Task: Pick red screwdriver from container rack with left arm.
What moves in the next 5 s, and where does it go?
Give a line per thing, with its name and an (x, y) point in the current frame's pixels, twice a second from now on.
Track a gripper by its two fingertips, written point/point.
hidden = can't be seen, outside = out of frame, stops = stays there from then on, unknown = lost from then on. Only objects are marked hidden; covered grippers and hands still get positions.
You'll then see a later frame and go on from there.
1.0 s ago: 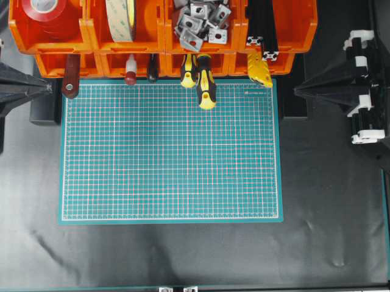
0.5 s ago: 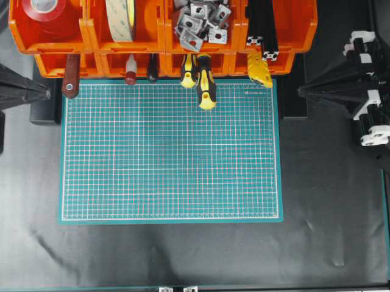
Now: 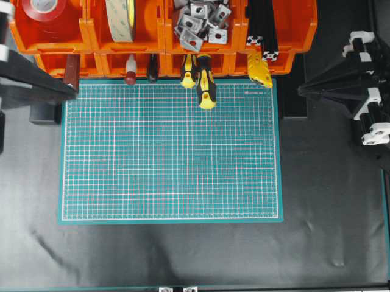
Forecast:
robot's left gripper: (75, 89)/(75, 95) (115, 124)/(114, 129) (134, 124)/(134, 128) (129, 117)/(130, 120) (132, 103)/(132, 106) (137, 95)/(138, 98) (132, 77)/(137, 111) (133, 62)/(138, 99) (133, 54)/(139, 91) (135, 66)/(137, 81) (138, 75)/(140, 89)
robot's right gripper: (304, 94)/(302, 87) (304, 94)/(302, 87) (302, 97)/(301, 90) (310, 104)/(310, 97) (310, 107)/(309, 100) (313, 108)/(312, 101) (314, 109)/(313, 103) (314, 110)/(313, 103) (316, 112)/(315, 105) (319, 110)/(318, 104) (321, 110)/(320, 103)

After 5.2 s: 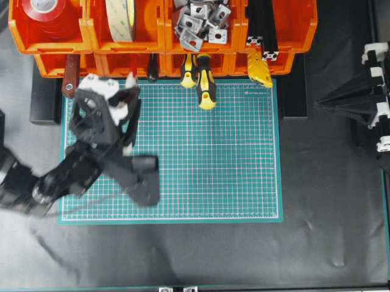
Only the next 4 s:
red screwdriver: (132, 71) (125, 118) (142, 177) (171, 177) (178, 148) (180, 145) (179, 145) (174, 142) (169, 138)
robot's left gripper: (139, 90)/(141, 103) (118, 140)/(121, 153) (130, 223)/(129, 234) (162, 210)/(158, 219) (174, 166)/(169, 177) (176, 159)/(172, 170) (180, 164)/(175, 175) (185, 150)/(174, 187) (159, 137)/(158, 190)
robot's right gripper: (321, 110)/(320, 103) (324, 106)/(323, 99) (345, 98)/(345, 91) (353, 88)/(352, 82) (355, 78)/(354, 71) stops

